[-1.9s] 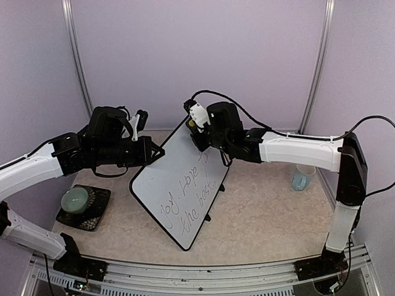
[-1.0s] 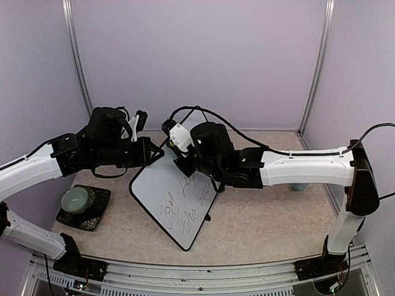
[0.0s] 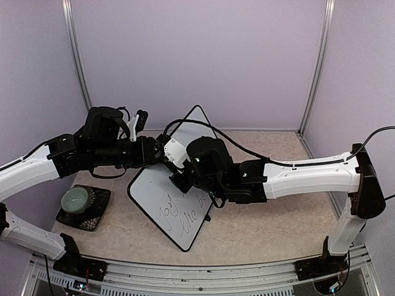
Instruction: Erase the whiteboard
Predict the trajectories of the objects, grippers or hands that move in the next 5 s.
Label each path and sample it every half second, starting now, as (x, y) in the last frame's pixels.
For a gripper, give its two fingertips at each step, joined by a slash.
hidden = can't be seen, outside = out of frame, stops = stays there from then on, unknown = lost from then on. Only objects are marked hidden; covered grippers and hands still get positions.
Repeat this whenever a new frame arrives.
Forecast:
yellow and black eraser: (170, 162) (158, 174) (145, 185) (136, 197) (157, 178) (194, 160) (210, 147) (211, 141) (209, 138) (215, 136) (210, 140)
robot's left gripper: (160, 155)/(169, 152) (160, 153)/(169, 150) (159, 152)/(168, 149) (158, 151)/(167, 148) (157, 149)/(166, 145) (154, 146)/(163, 142) (149, 149)/(157, 146) (152, 157)/(158, 155) (158, 156)/(159, 156) stops
robot's right gripper: (167, 164)/(171, 160) (159, 173)/(163, 169) (142, 187)/(146, 181) (132, 200)/(135, 195) (155, 179)/(158, 174) (196, 161)/(199, 157) (212, 146)/(216, 143) (210, 142)/(214, 139) (208, 139)/(212, 136) (211, 138)/(215, 135) (209, 143)/(212, 140)

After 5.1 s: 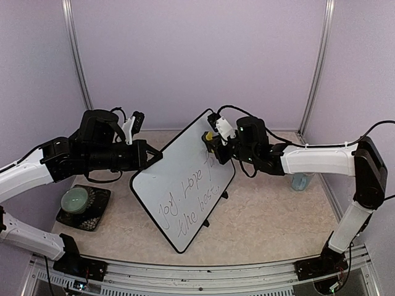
black-framed whiteboard: (185, 179) (184, 179) (184, 179) (184, 179) (184, 179) (185, 179) (185, 179) (185, 179) (186, 179) (187, 178) (192, 174)
yellow and black eraser: (209, 141) (199, 147) (181, 163) (163, 183) (153, 201) (169, 190) (174, 190) (162, 207) (165, 213) (177, 214) (202, 200)
robot's right gripper: (208, 143)/(211, 141) (199, 148)/(202, 145) (179, 166)/(182, 162) (161, 187)/(164, 182) (149, 207)/(151, 202) (178, 175)/(181, 170) (169, 212)/(172, 207) (165, 208)/(168, 203) (166, 213)/(170, 208) (172, 223)/(176, 219) (197, 214)/(201, 211)

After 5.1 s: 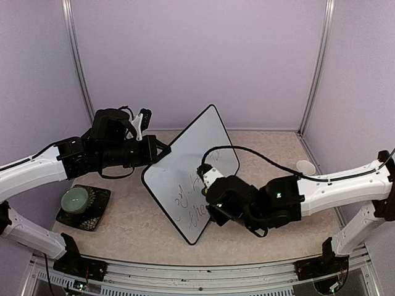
black-framed whiteboard: (193, 173) (201, 166) (205, 163) stops
yellow and black eraser: (209, 195) (211, 176) (203, 177) (189, 192) (192, 205) (197, 213) (190, 204) (190, 189) (199, 196) (194, 190) (190, 184)
robot's left gripper: (168, 150)/(169, 149) (183, 138)/(184, 138) (181, 140)/(182, 139) (182, 140)/(183, 140) (182, 140)/(183, 140) (183, 140)/(184, 140) (183, 141)/(185, 140) (182, 141)/(183, 141) stops
robot's right gripper: (210, 197)/(214, 194) (225, 165)/(229, 162) (197, 187)/(201, 184) (189, 193)/(193, 190) (192, 206)/(196, 203) (200, 216)/(204, 213) (192, 202)/(195, 198) (191, 188)/(195, 184) (200, 198)/(203, 194) (191, 187)/(195, 183) (190, 186)/(193, 183)

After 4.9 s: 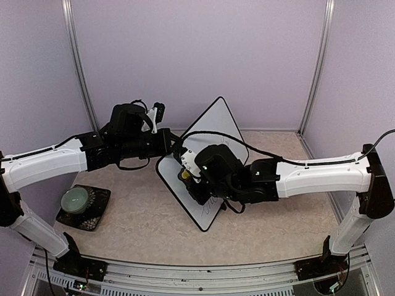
yellow and black eraser: (187, 179) (197, 195) (198, 199) (193, 193) (192, 191) (203, 204) (205, 201) (207, 198) (206, 201) (196, 174) (212, 190)
robot's right gripper: (187, 181)/(190, 178) (197, 197)/(200, 194) (203, 206)/(207, 203) (190, 191)/(193, 187) (194, 194)/(197, 190) (201, 197)/(204, 193) (192, 170)/(196, 167) (207, 194)/(210, 190) (208, 202)/(211, 199) (197, 175)/(200, 172) (213, 188)/(216, 185)

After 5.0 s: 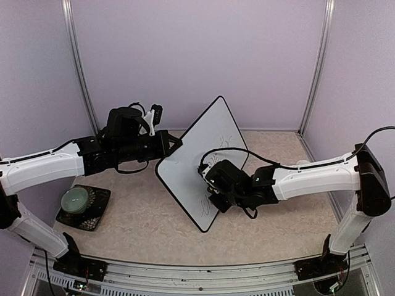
yellow and black eraser: (214, 192) (201, 167) (208, 176) (218, 180) (237, 190) (225, 188) (205, 178) (202, 177) stops
robot's right gripper: (216, 192)/(219, 189) (202, 168)/(206, 164) (211, 179)/(214, 176) (215, 179)/(219, 176) (244, 198)/(248, 196) (223, 186)/(226, 184) (202, 177)/(205, 175) (197, 178)/(205, 174) (195, 179)/(205, 174) (196, 174)/(207, 168) (199, 182)/(212, 171)

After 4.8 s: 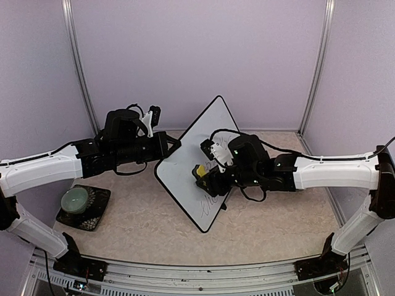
yellow and black eraser: (200, 175) (201, 176) (200, 176) (200, 176) (201, 175) (211, 164) (208, 165) (205, 165) (222, 152) (219, 152) (205, 163)
robot's right gripper: (198, 182)/(211, 172) (200, 185)/(211, 176) (199, 182)/(207, 174) (198, 181)/(205, 174) (200, 179)/(204, 175) (215, 154)/(220, 152) (210, 160)/(215, 157) (201, 171)/(206, 167) (218, 158)/(224, 155) (217, 157)/(222, 154) (202, 169)/(207, 165)

